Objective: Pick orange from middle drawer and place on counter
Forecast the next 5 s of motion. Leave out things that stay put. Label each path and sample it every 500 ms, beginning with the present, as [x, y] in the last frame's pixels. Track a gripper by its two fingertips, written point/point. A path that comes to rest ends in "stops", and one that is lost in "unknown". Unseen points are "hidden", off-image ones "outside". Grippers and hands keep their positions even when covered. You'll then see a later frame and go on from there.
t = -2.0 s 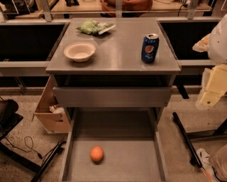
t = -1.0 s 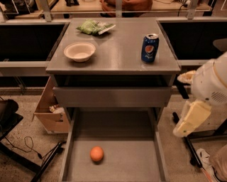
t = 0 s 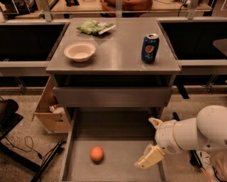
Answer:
robot gripper with yellow fingers: [136, 165]/[149, 119] [131, 161]/[147, 118] [113, 168]/[133, 129] [103, 165]/[125, 134] [99, 156]/[121, 130] [98, 154]/[119, 130] [98, 158]/[118, 132] [97, 161]/[114, 132] [95, 165]/[108, 134] [93, 162]/[102, 142] [90, 161]/[98, 145]

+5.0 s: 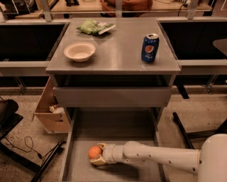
orange: [95, 153] [94, 150] [94, 146] [95, 143] [96, 139] [102, 131] [109, 123] [116, 100] [119, 77] [119, 68] [117, 64]
robot gripper with yellow fingers: [90, 161]/[98, 145] [89, 158]/[97, 142] [88, 154]/[97, 139] [88, 151]/[97, 137] [88, 147]/[98, 135] [94, 138]/[104, 127] [100, 128]/[110, 120] [106, 105]/[117, 98] [108, 80]/[120, 76] [108, 71]/[120, 68] [106, 66]/[119, 64]

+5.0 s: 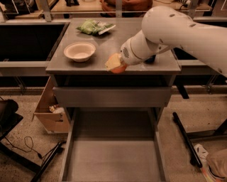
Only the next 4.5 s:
orange: [117, 64] [116, 43] [117, 32] [118, 29] [119, 27] [116, 29] [115, 32] [118, 35] stops
robot gripper with yellow fingers: [106, 66]/[119, 64] [104, 45]/[121, 43] [106, 33]/[126, 33] [108, 30]/[127, 30] [109, 28]/[127, 28] [107, 30]/[124, 29] [107, 34]/[123, 32] [109, 36]/[125, 35] stops

